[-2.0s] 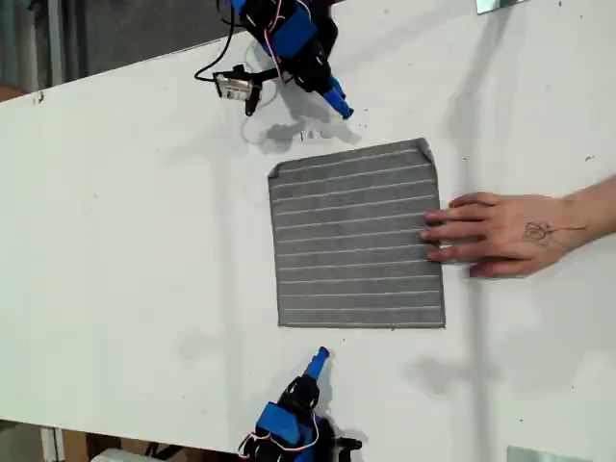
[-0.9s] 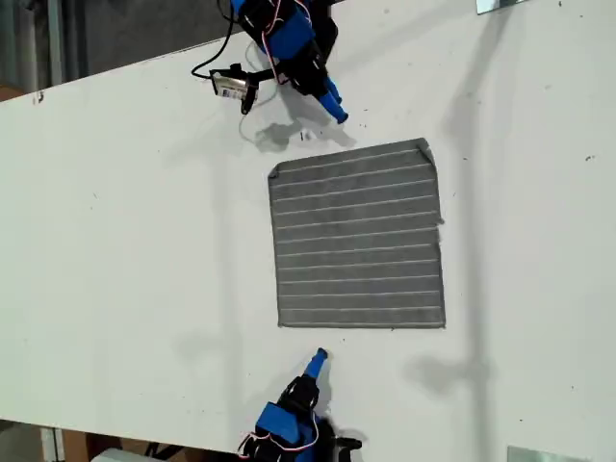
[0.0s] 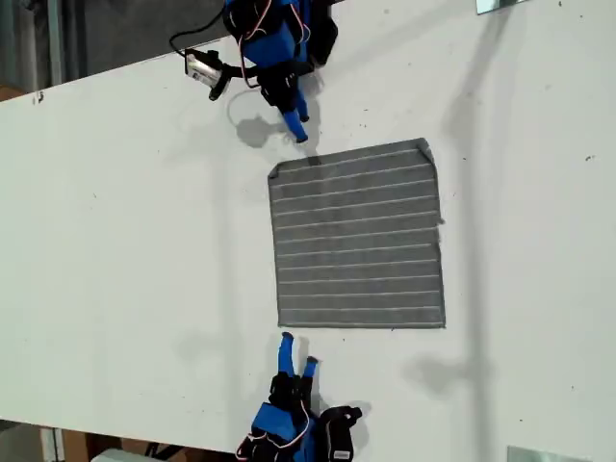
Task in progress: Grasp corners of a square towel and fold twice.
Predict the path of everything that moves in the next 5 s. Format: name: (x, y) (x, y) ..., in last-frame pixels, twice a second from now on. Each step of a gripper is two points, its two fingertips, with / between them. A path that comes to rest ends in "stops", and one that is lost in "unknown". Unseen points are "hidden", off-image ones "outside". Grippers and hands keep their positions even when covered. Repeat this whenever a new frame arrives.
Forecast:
robot's left gripper: (314, 357)/(302, 331) (307, 350)/(303, 338) (305, 336)/(303, 332) (316, 356)/(319, 339) (355, 347)/(359, 324) (370, 352)/(376, 328) (393, 371)/(400, 344) (426, 338)/(440, 314) (437, 324)/(444, 312) (426, 307)/(426, 306) (403, 282)/(403, 282)
robot's right gripper: (302, 125)/(305, 110) (315, 144)/(312, 128) (349, 163)/(340, 151) (365, 152)/(355, 140) (404, 136)/(385, 117) (415, 147)/(400, 132) (423, 155)/(422, 154) (422, 155)/(421, 154) (422, 156)/(422, 155) (412, 181)/(411, 180) (402, 183)/(401, 183)

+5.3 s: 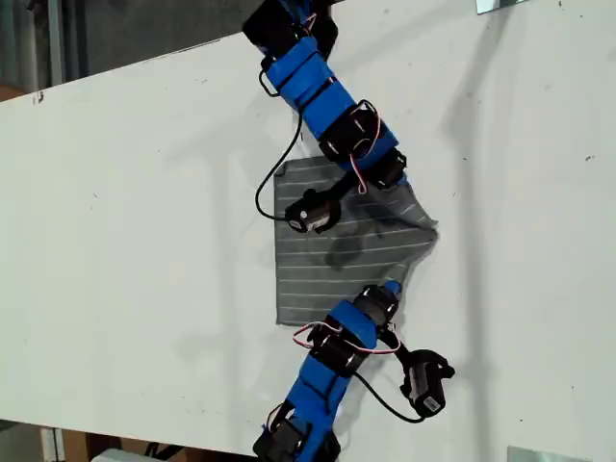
gray striped towel: (347, 239) (327, 239) (302, 240) (284, 238) (290, 239) (293, 240) (299, 239) (300, 227) (300, 214) (302, 202) (302, 208)
robot's left gripper: (397, 283)/(397, 283) (351, 286)/(351, 286) (282, 299)/(282, 298) (267, 309)/(267, 309) (289, 316)/(289, 316) (305, 317)/(305, 317) (297, 331)/(295, 310) (283, 353)/(276, 333) (281, 363)/(274, 343) stops
robot's right gripper: (400, 183)/(400, 182) (341, 183)/(340, 182) (266, 173)/(266, 172) (262, 163)/(262, 163) (297, 160)/(297, 160) (315, 160)/(314, 159) (312, 150)/(305, 127) (301, 145)/(297, 119) (298, 157)/(297, 151) (308, 119)/(308, 118) (293, 172)/(293, 172)

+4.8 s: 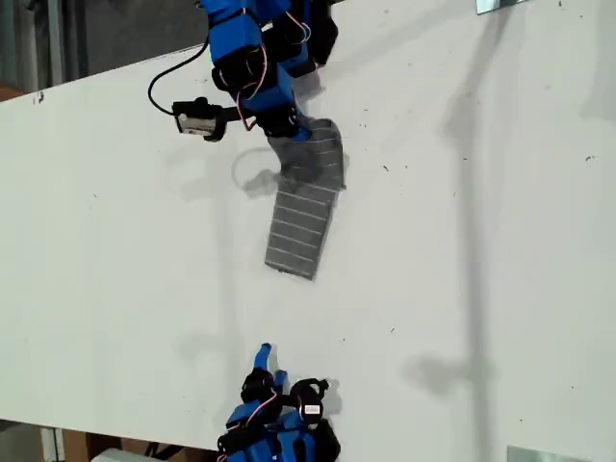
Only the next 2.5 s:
gray striped towel: (305, 196) (298, 225) (305, 232) stops
robot's left gripper: (279, 365)/(271, 345) (279, 365)/(271, 346) (279, 365)/(271, 346) (279, 365)/(270, 345) (285, 358)/(277, 340) (317, 357)/(317, 348)
robot's right gripper: (302, 138)/(302, 138) (282, 218)/(282, 218) (280, 244)/(268, 224) (261, 195)/(256, 175) (301, 138)/(304, 121) (315, 124)/(316, 106)

